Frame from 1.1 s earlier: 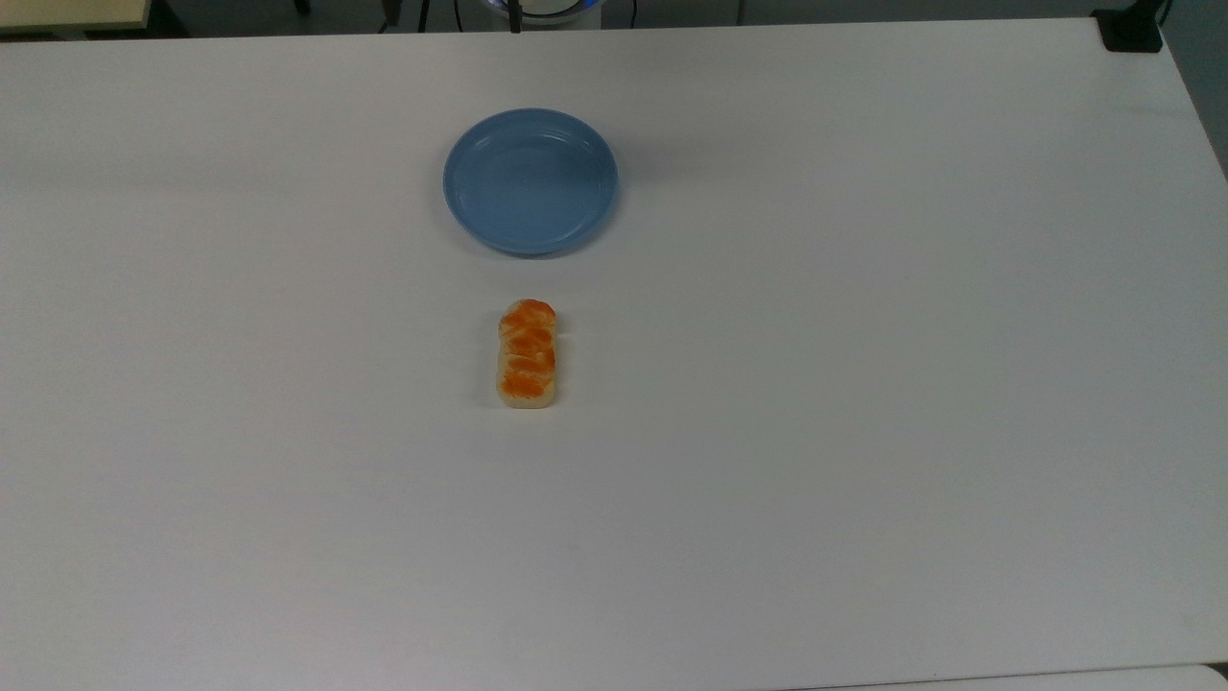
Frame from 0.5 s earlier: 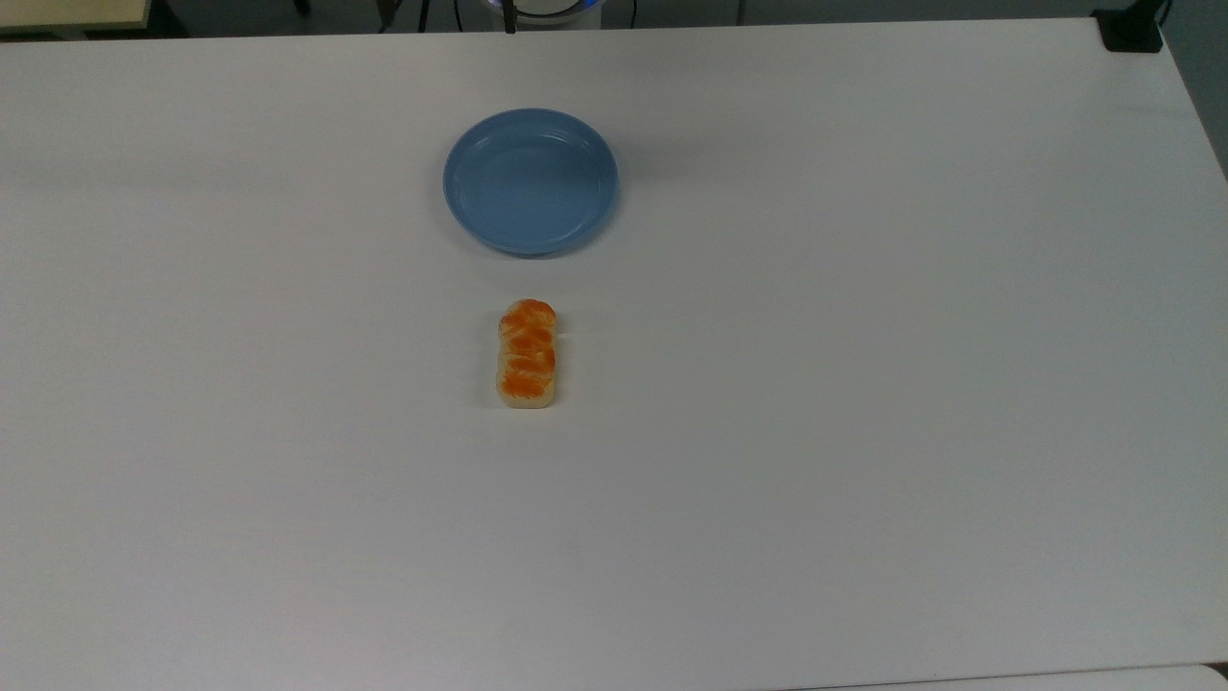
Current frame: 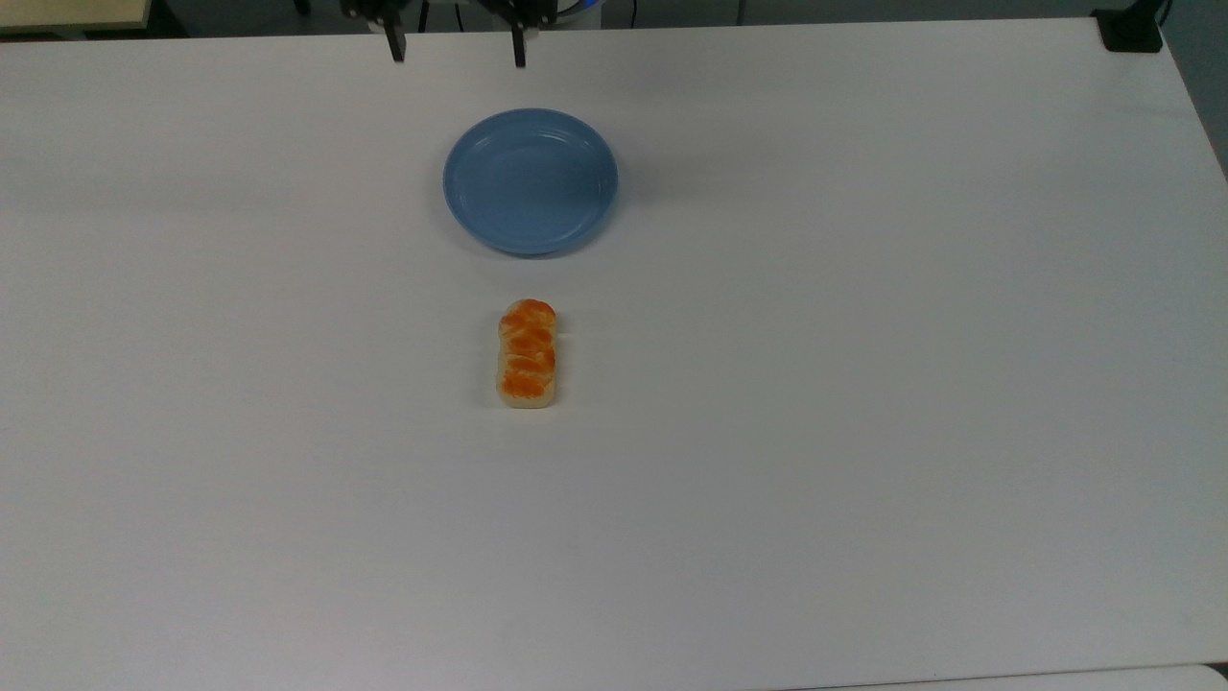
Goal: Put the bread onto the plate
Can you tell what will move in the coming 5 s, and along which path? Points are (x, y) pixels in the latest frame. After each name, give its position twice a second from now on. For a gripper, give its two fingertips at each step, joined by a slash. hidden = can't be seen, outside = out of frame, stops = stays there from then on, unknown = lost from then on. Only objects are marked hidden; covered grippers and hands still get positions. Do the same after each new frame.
golden bread loaf: (528, 353) (528, 353) (528, 353) (528, 353) (528, 353) (527, 331) (516, 262) (519, 189) (526, 182) stops
gripper: (408, 55)/(516, 60) (472, 237)/(570, 235) (501, 322)/(589, 320) (494, 353)/(578, 354) (495, 357)/(567, 359) (513, 359)/(547, 360) (497, 264)/(532, 265) (504, 193)/(538, 193) (501, 186)/(548, 185) (489, 183)/(567, 181) (481, 155)/(568, 157)

